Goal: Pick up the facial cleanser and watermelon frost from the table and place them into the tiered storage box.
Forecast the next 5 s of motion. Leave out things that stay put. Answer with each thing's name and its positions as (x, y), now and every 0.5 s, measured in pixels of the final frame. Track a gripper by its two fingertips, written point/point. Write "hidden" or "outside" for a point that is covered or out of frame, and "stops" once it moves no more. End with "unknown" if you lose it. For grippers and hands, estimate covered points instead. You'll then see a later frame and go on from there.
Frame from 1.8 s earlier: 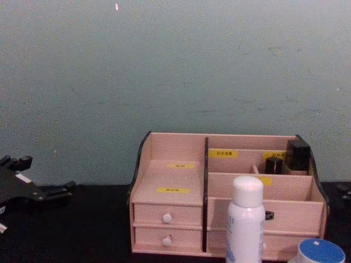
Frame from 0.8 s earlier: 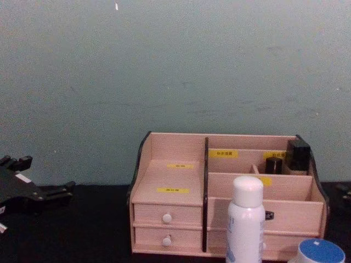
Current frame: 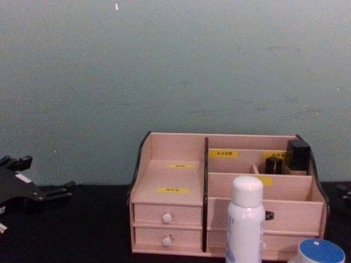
robot's right gripper: (342, 190)/outside (342, 190)/outside outside (347, 171)/outside (320, 217)/(345, 173) (296, 245)/(318, 202) (278, 244)/(300, 206) (259, 239)/(281, 205) (240, 232)/(263, 203) (229, 238)/(253, 210) (223, 244)/(247, 217)

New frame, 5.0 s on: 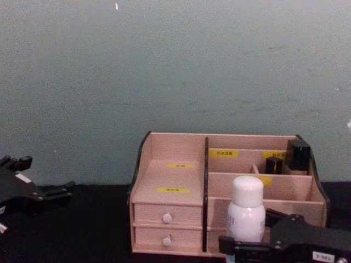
white spray bottle: (246, 232) (246, 232) (246, 232) (246, 231) (252, 212) (255, 161) (254, 119) (248, 122) (243, 126) (242, 138) (242, 146)
robot's right gripper: (223, 244)/(247, 217) (223, 244)/(247, 217) (226, 238)/(243, 220) (227, 237)/(242, 221) (234, 215)/(247, 200) (243, 136)/(258, 128) (238, 119)/(255, 113) (229, 120)/(246, 114) (228, 125)/(244, 119) (228, 140)/(244, 134) (228, 151)/(243, 144)

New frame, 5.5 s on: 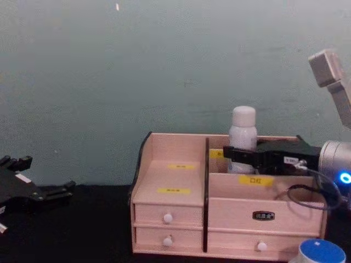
robot's right gripper: (228, 152)/(243, 146) (227, 154)/(245, 146) (223, 156)/(250, 145) (231, 135)/(258, 125) (253, 124)/(281, 112) (289, 150)/(315, 133) (329, 203)/(350, 175) (339, 249)/outside outside/(349, 236) outside/(339, 242) outside/(338, 245)

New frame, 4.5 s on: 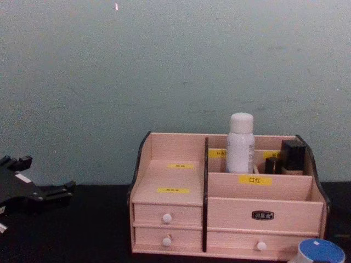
clear cream jar with blue lid: (317, 262) (317, 262) (317, 262) (317, 262) (317, 262) (317, 262) (317, 262) (317, 262) (314, 262) (312, 262) (286, 253)
robot's right gripper: outside/(339, 242) outside/(338, 245) outside/(335, 245) outside/(333, 248) outside/(333, 247) outside/(333, 246) outside/(333, 246) outside/(329, 249) outside/(329, 249) outside/(326, 251) (288, 255)/(300, 234)

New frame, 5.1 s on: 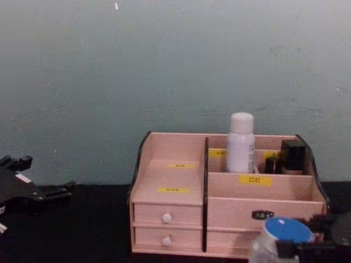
clear cream jar with blue lid: (280, 250) (238, 212) (201, 176) (190, 169) (179, 162) (174, 163) (174, 166) stops
robot's right gripper: (280, 247)/(292, 227) (235, 205)/(249, 188) (197, 169)/(214, 157) (174, 149)/(193, 140) (166, 150)/(186, 142) (165, 158)/(185, 150) (165, 159)/(185, 150) (164, 160)/(186, 150) (162, 161)/(189, 149) (168, 146)/(196, 134) (203, 168)/(227, 152)

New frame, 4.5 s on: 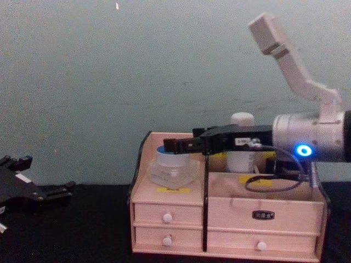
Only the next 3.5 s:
robot's right gripper: (168, 146)/(196, 134) (203, 168)/(227, 152) (307, 158)/(339, 145) outside outside stops

